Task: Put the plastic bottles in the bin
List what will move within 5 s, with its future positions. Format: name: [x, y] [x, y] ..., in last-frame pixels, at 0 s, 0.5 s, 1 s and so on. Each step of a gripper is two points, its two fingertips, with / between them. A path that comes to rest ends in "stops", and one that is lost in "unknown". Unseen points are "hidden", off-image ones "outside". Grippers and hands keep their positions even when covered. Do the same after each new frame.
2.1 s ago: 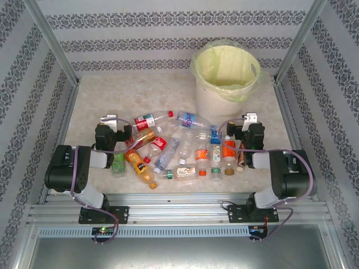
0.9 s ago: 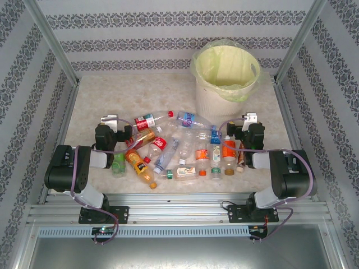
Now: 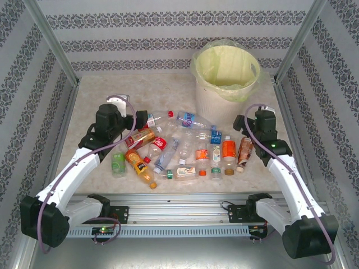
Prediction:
brown coffee bottle: [243, 154] [243, 154] [243, 154] [244, 154] [246, 153] [249, 126] [252, 99] [243, 83] [234, 67] [227, 72] [223, 81]
robot's left gripper: [124, 109]/[144, 111] [151, 122]/[164, 130] [163, 112]/[174, 121] [167, 108]/[177, 118] [168, 109]/[178, 119] [168, 109]/[178, 120] [164, 103]/[174, 115] [163, 101]/[173, 114] [160, 100]/[172, 111] stops
robot's right gripper: [241, 119]/[261, 127] [243, 141]/[259, 150] [240, 145]/[254, 154] [239, 147]/[252, 155] [243, 146]/[253, 152] [254, 123]/[265, 129] [249, 89]/[262, 93] [238, 56]/[252, 58] [228, 54]/[240, 55] [221, 71]/[232, 72] [217, 77]/[232, 79]

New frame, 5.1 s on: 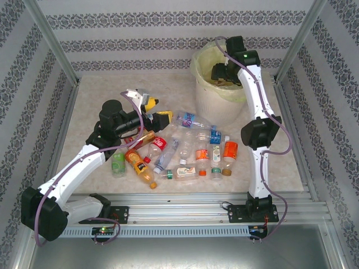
orange-label bottle with gold cap: [229, 157] [229, 157] [229, 157] [229, 157] [229, 157] [229, 157] [230, 157] [232, 157] [234, 152] [238, 138] [240, 111]
robot's left gripper: [158, 101]/[171, 113] [159, 101]/[172, 113] [164, 105]/[174, 118] [174, 118]/[183, 132] [183, 132]/[192, 147] [185, 136]/[194, 151] [184, 136]/[194, 151] [184, 135]/[194, 151] [184, 135]/[194, 151] [188, 126]/[198, 142] [189, 113]/[199, 130]
robot's right gripper: [217, 77]/[232, 79] [218, 69]/[235, 72] [224, 61]/[244, 63] [233, 112]/[251, 115] [228, 147]/[245, 151] [226, 151]/[241, 157] [223, 150]/[238, 156] [224, 150]/[236, 155] [230, 148]/[241, 152] [232, 130]/[243, 133] [234, 103]/[246, 106]

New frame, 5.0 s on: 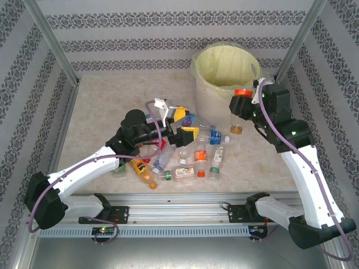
orange-label bottle with gold cap: [240, 109] [238, 80] [237, 50] [230, 64] [230, 76] [232, 83] hidden hidden hidden hidden hidden
robot's left gripper: [189, 112]/[198, 128] [183, 105]/[193, 120] [182, 105]/[191, 119] [177, 105]/[189, 117] [174, 103]/[186, 114] [174, 104]/[186, 115] [177, 106]/[189, 119] [181, 120]/[192, 135] [182, 127]/[191, 142] stops
robot's right gripper: [234, 101]/[246, 103] [230, 68]/[242, 71] [232, 41]/[245, 44] [226, 57]/[237, 60] [222, 67]/[236, 70] [221, 67]/[237, 70] [226, 66]/[244, 69] [232, 100]/[250, 103] [225, 136]/[241, 140] [217, 151]/[233, 155] [210, 154]/[225, 157]

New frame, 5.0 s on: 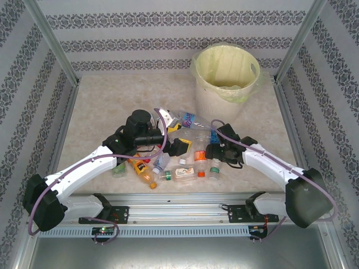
slim clear bottle with green neck band: [217, 161] [217, 161] [219, 159] [221, 146] [223, 124] [224, 103] [229, 79] [232, 64] [231, 64] [228, 72] hidden
robot's left gripper: [181, 127]/[191, 143] [181, 127]/[191, 143] [181, 127]/[191, 142] [182, 124]/[192, 139] [183, 119]/[192, 134] [189, 106]/[197, 121] [189, 103]/[197, 118] [187, 101]/[196, 116] [186, 104]/[196, 119] [186, 106]/[196, 121] [185, 107]/[196, 123]
robot's right gripper: [210, 154]/[225, 157] [210, 155]/[224, 158] [213, 153]/[224, 155] [217, 145]/[228, 147] [218, 122]/[230, 123] [219, 94]/[231, 95] [225, 70]/[238, 71] [228, 51]/[240, 53] [229, 55]/[240, 57] [226, 61]/[237, 64] [221, 71]/[235, 74]

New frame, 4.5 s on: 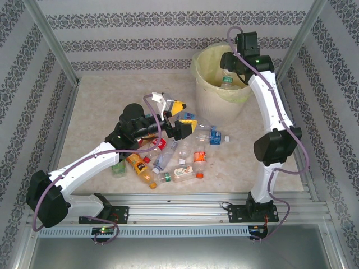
robot's left gripper: [186, 106]/[196, 121] [185, 107]/[196, 123] [185, 108]/[196, 124] [184, 111]/[195, 127] [175, 122]/[185, 141] [174, 129]/[184, 147] stops
robot's right gripper: [226, 61]/[237, 64] [221, 71]/[235, 74] [220, 69]/[237, 72] [222, 74]/[240, 75] [215, 115]/[232, 115] [206, 144]/[222, 144] [196, 152]/[213, 153] [192, 154]/[208, 155] [194, 155]/[207, 157] [196, 155]/[207, 156] [199, 153]/[210, 154]

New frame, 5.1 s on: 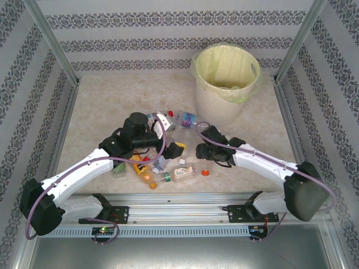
clear bottle with orange cap and label: [205, 156] [212, 136] [219, 116] [226, 89] [229, 66] hidden hidden hidden hidden hidden hidden
robot's left gripper: [175, 128]/[185, 146] [180, 118]/[191, 134] [185, 102]/[195, 118] [186, 102]/[195, 118] [184, 102]/[193, 117] [182, 102]/[193, 117] [180, 100]/[191, 114] [180, 102]/[192, 117] [178, 110]/[190, 125] [165, 134]/[177, 150] [169, 160]/[177, 175]
robot's right gripper: [200, 152]/[211, 152] [204, 133]/[216, 133] [216, 109]/[228, 109] [221, 83]/[234, 83] [230, 57]/[241, 59] [224, 55]/[234, 57] [222, 64]/[238, 68] [223, 69]/[241, 72] [220, 103]/[238, 104] [215, 131]/[232, 132] [217, 144]/[233, 143]

